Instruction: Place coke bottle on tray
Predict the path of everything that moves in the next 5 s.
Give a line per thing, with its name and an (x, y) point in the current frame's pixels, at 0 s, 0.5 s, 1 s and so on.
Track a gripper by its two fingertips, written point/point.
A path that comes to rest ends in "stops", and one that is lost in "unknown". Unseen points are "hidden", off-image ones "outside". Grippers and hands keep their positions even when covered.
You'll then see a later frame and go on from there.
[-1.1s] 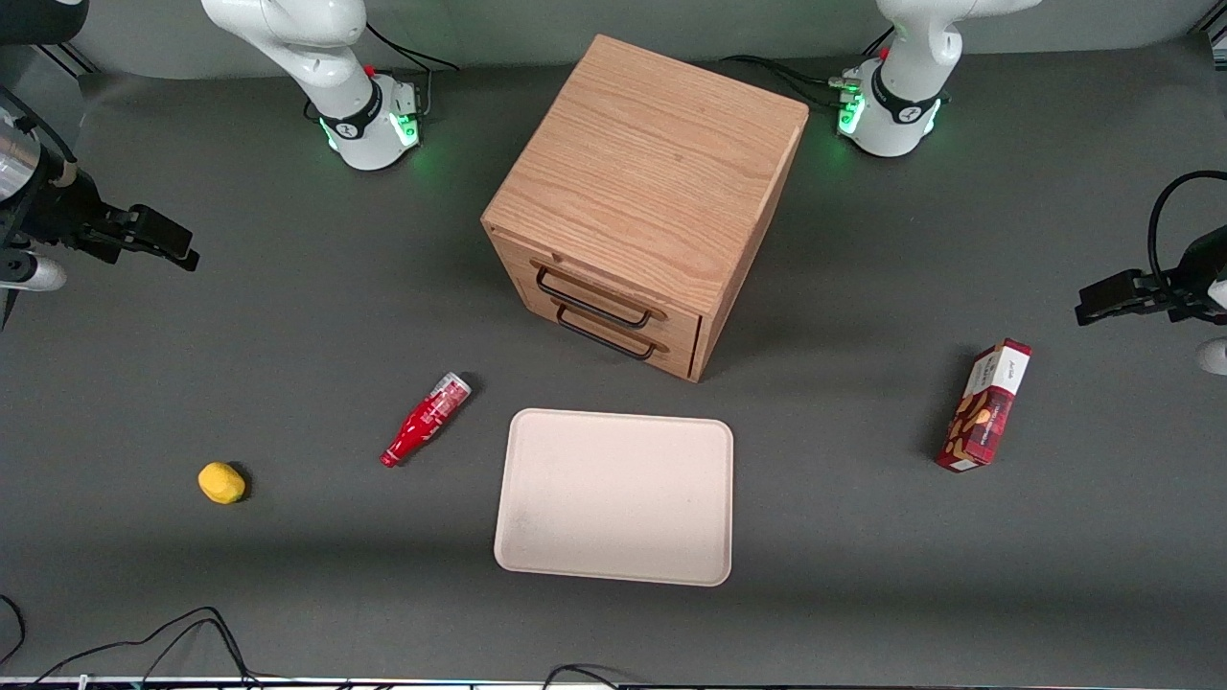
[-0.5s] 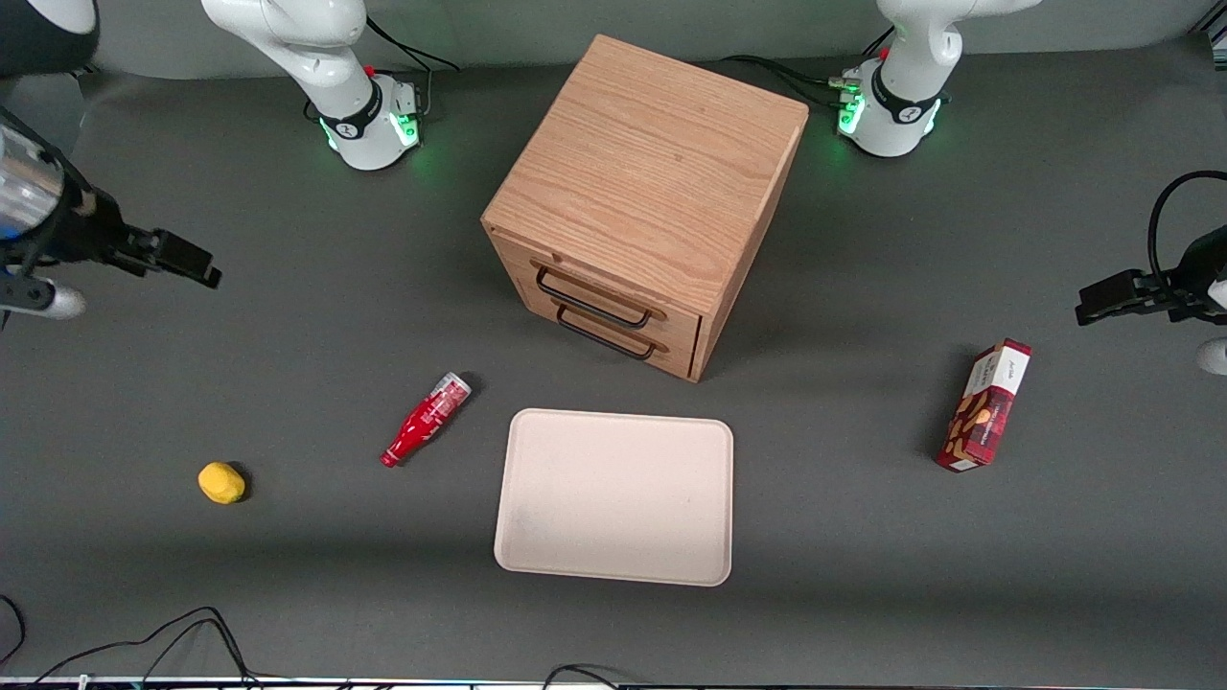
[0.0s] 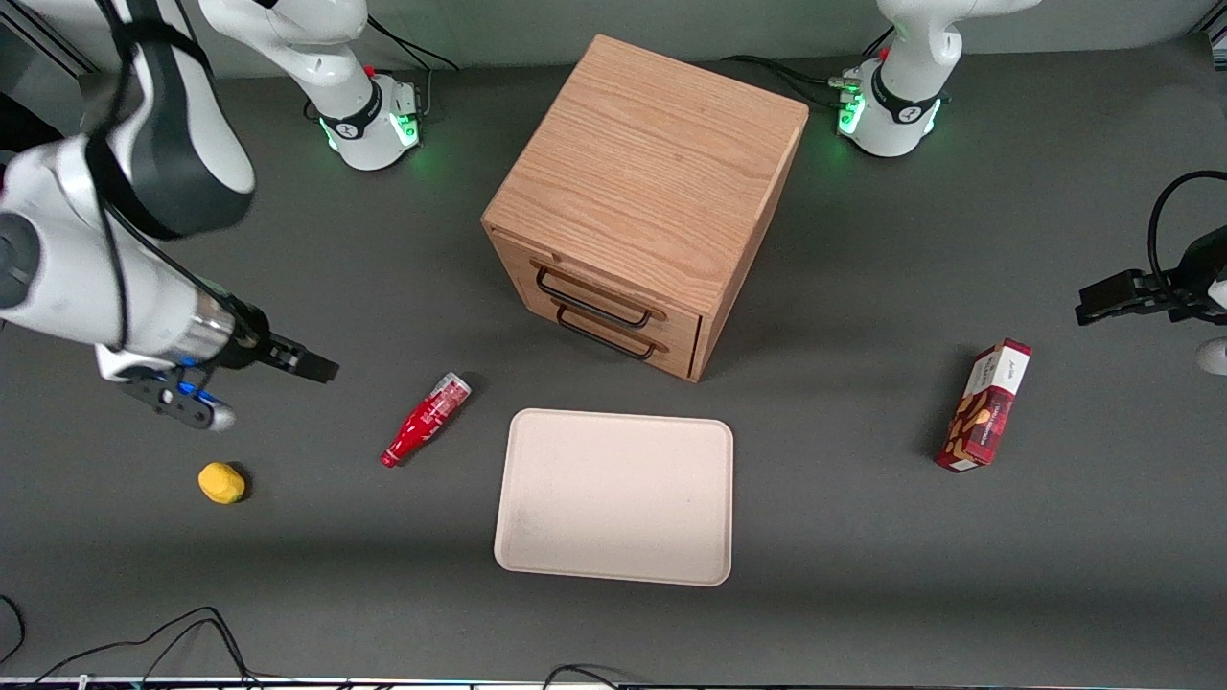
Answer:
red coke bottle: (427, 418) (427, 418) (427, 418) (427, 418) (427, 420) (410, 437) (392, 455) (416, 473) (500, 487) (532, 500) (533, 500)
gripper: (281, 347)/(333, 372) (353, 398)/(395, 429) (395, 411)/(432, 443) (409, 405)/(445, 437) (421, 406)/(450, 431) (428, 412)/(448, 429) (400, 425)/(423, 445) (404, 458)/(435, 473) (495, 475)/(527, 481) (522, 490)/(551, 494) (512, 492)/(554, 498)

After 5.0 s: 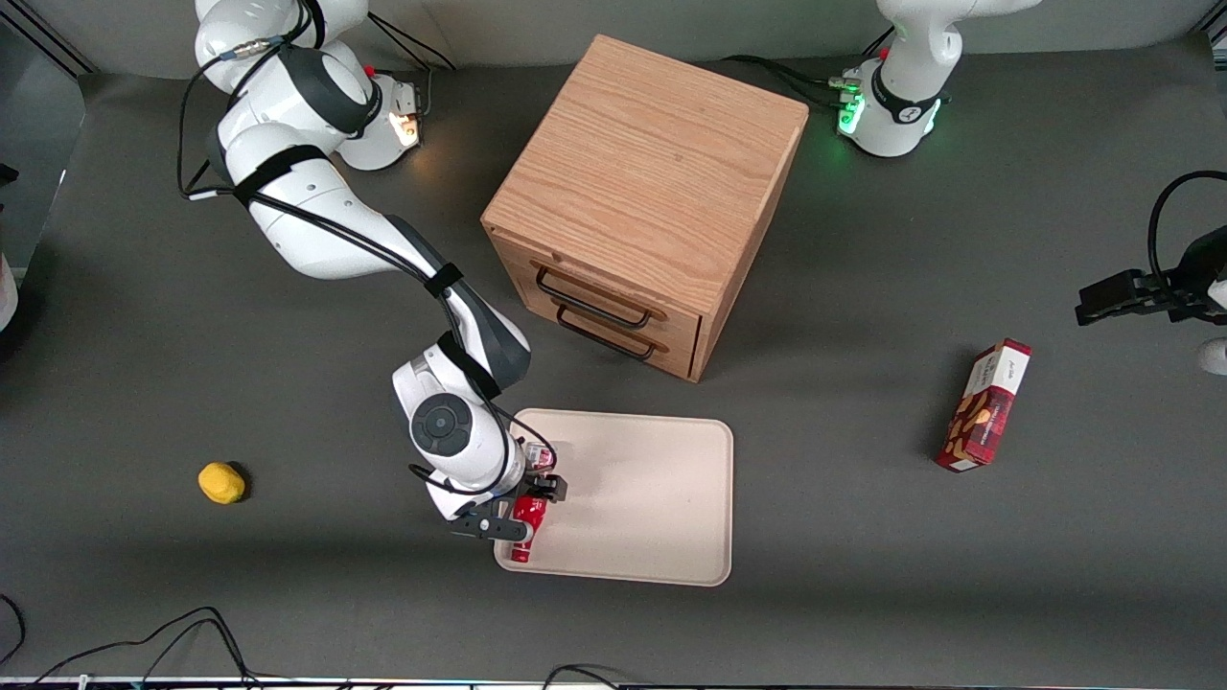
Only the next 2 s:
gripper: (511, 492)/(554, 498) (464, 500)/(517, 512) (333, 435)/(392, 450) (174, 315)/(239, 330) (94, 244)/(162, 255)

